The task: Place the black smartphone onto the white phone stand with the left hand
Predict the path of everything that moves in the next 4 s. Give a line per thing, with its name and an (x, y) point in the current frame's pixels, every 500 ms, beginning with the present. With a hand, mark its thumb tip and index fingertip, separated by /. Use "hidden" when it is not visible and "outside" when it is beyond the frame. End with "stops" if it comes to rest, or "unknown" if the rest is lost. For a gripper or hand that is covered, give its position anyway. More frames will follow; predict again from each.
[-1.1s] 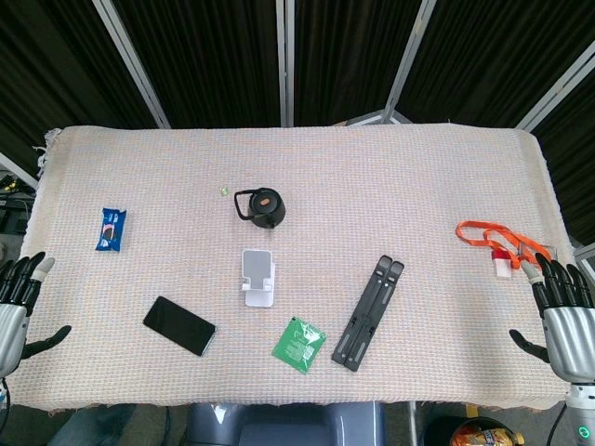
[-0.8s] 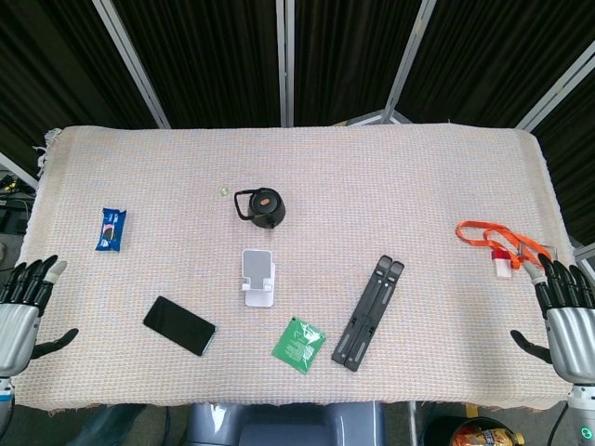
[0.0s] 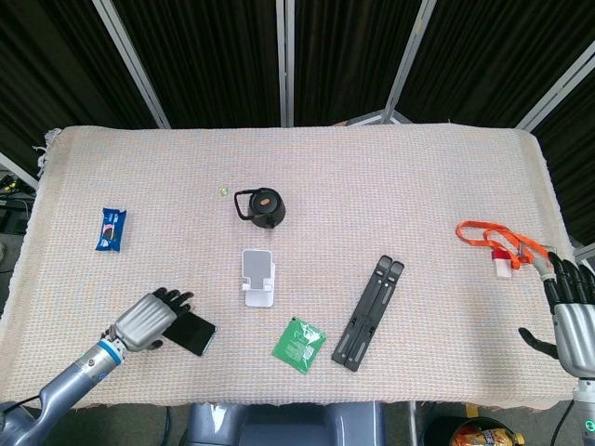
black smartphone: (179, 326) (178, 328) (178, 318) (207, 252) (245, 240) (250, 248) (252, 254) stops
left robot hand: (161, 344)/(190, 308) (165, 347)/(197, 313) (160, 335)/(194, 300) (192, 255)/(226, 243) (229, 242)/(249, 226) (233, 252)/(255, 235) (233, 256)/(260, 241) (232, 255)/(276, 242) (232, 255)/(293, 245)
right robot hand: (520, 329)/(535, 259) (518, 329)/(534, 259) (519, 329)/(535, 259) (523, 324)/(542, 256) (540, 322)/(564, 254) (542, 323)/(568, 254) (546, 323)/(575, 255) stops

